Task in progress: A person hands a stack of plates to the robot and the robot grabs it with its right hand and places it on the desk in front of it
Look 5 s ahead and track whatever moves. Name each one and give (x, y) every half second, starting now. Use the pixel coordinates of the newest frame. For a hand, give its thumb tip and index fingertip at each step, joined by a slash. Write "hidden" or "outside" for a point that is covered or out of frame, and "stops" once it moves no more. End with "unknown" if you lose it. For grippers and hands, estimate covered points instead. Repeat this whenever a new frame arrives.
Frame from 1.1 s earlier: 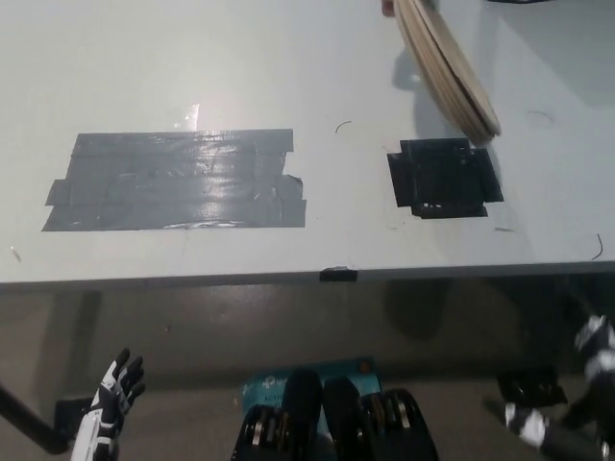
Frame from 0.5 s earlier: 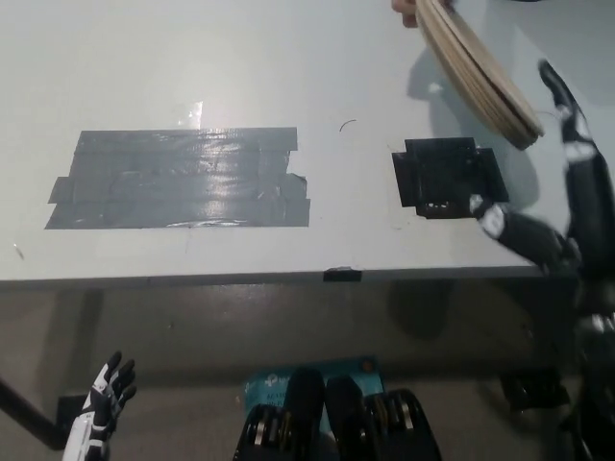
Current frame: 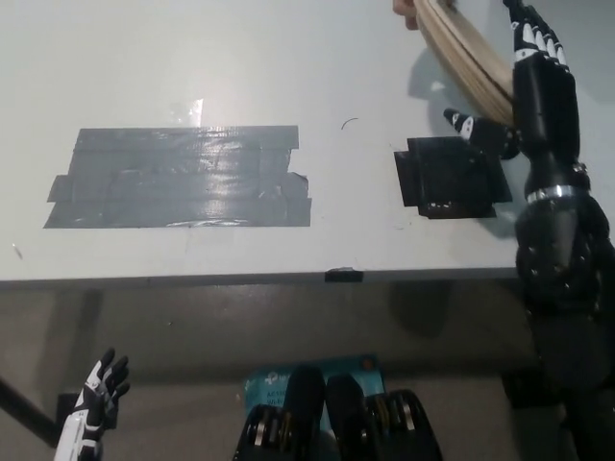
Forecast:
stack of beige paper plates: (474, 57) (446, 53) (457, 48) (476, 34) (447, 126) (427, 153) (428, 159) (430, 168) stops
left robot hand: (100, 365)/(112, 349) (101, 362)/(113, 346) (105, 355)/(117, 339) (109, 349)/(121, 332) (111, 344)/(124, 328) (112, 342)/(126, 325) (113, 342)/(126, 326) (114, 339)/(127, 323) (116, 332)/(129, 315) (120, 307)/(133, 290) (124, 283)/(137, 265)
right robot hand: (446, 112)/(506, 0) (451, 92)/(469, 15) (463, 65)/(485, 50) (481, 55)/(502, 40) (460, 150)/(470, 131) (420, 187)/(439, 152) (404, 205)/(427, 116) (433, 228)/(426, 136) (436, 251)/(434, 146) (452, 272)/(455, 153) (452, 386)/(450, 225)
human hand: (452, 4)/(418, 23) (416, 7)/(379, 22) (404, 1)/(392, 25) outside outside outside outside outside outside outside outside

